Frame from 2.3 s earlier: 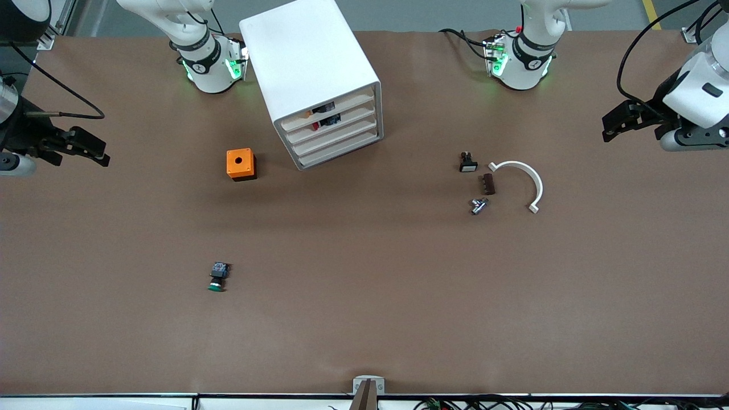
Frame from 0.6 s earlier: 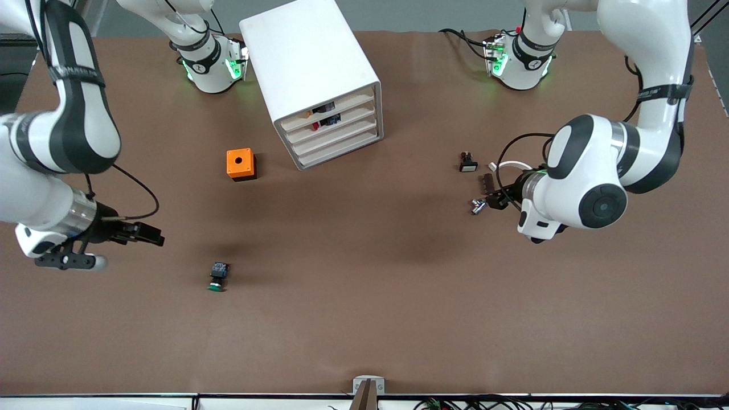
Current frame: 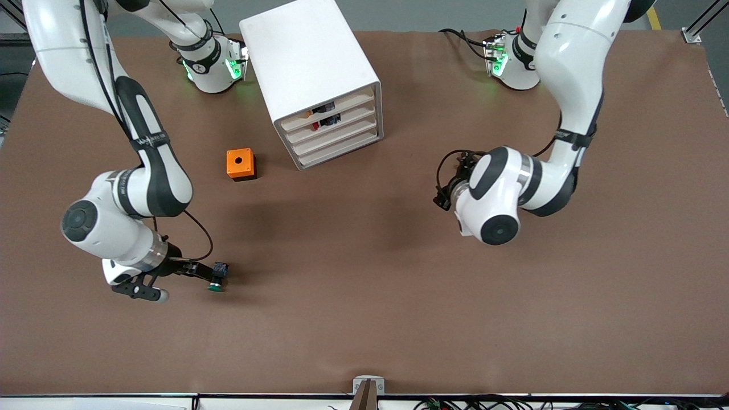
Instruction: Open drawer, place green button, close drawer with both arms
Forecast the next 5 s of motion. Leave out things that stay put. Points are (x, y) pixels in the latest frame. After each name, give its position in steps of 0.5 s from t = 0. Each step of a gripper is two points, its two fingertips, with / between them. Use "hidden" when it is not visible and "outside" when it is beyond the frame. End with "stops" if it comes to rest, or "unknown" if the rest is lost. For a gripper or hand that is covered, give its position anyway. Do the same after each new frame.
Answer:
green push button: (219, 276) (218, 276) (217, 276) (215, 278) (211, 274) (215, 263) (228, 243) (253, 217) (289, 199) (325, 190) (345, 188)
white drawer: (325, 112) (325, 112) (325, 112) (325, 112) (325, 112) (326, 115) (334, 134) (343, 153) stops
robot's left gripper: (438, 186)/(457, 160) (413, 178)/(422, 151) (389, 169)/(392, 144) (375, 156)/(372, 138) (357, 138)/(354, 123) (351, 133)/(350, 130) (364, 165)/(363, 162) (371, 182)/(370, 179) (396, 211)/(391, 193) (451, 236)/(444, 208) (468, 239)/(468, 205)
robot's right gripper: (181, 272)/(210, 278) (196, 273)/(222, 280) (209, 268)/(228, 274) (211, 270)/(223, 274) (207, 266)/(219, 269) (213, 253)/(225, 258) (225, 230)/(237, 239) (255, 199)/(265, 211) (293, 182)/(301, 196) (335, 176)/(341, 189) (350, 177)/(355, 189)

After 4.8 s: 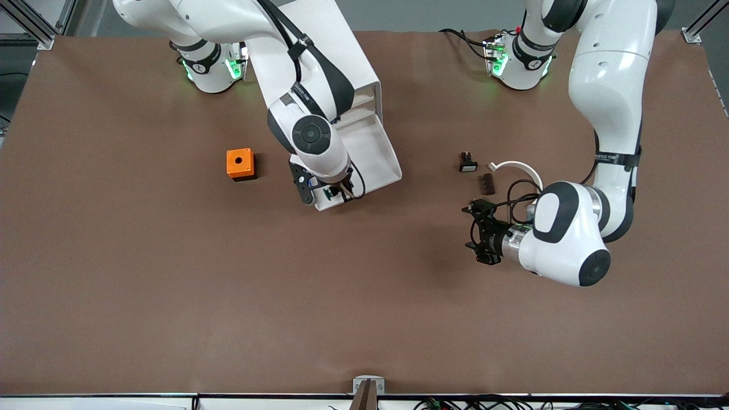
green push button: (337, 189) (346, 190) (346, 191) (346, 191) (345, 191) (339, 181) (329, 159) hidden (323, 138) stops
white drawer: (345, 157) (345, 157) (345, 157) (345, 157) (344, 156) (340, 147) (331, 126) (325, 112) stops
robot's left gripper: (467, 242)/(464, 210) (469, 236)/(475, 201) (442, 224)/(457, 193) (402, 219)/(430, 203) (367, 207)/(397, 201) (353, 194)/(381, 189) (341, 169)/(369, 163) (331, 147)/(358, 140) (342, 172)/(370, 162) (448, 237)/(478, 216) (537, 220)/(574, 200)
robot's right gripper: (343, 178)/(348, 190) (352, 176)/(356, 189) (347, 179)/(354, 197) (302, 195)/(320, 222) (205, 210)/(230, 234) (104, 212)/(138, 218) (71, 178)/(114, 179) (69, 173)/(113, 173) (65, 172)/(109, 172) (60, 171)/(104, 172) (56, 169)/(101, 170)

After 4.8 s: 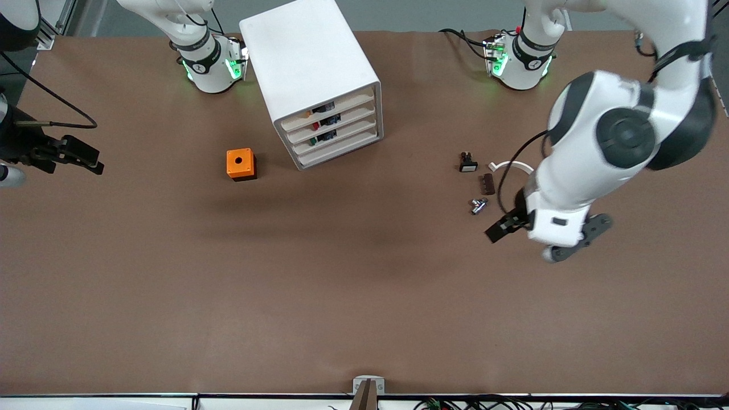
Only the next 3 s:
robot's left gripper: (492, 236)/(524, 214) (577, 189)/(621, 176) (591, 132)/(641, 127) (602, 112)/(652, 108) (601, 118)/(650, 115) (602, 123)/(652, 119) (602, 124)/(652, 120)

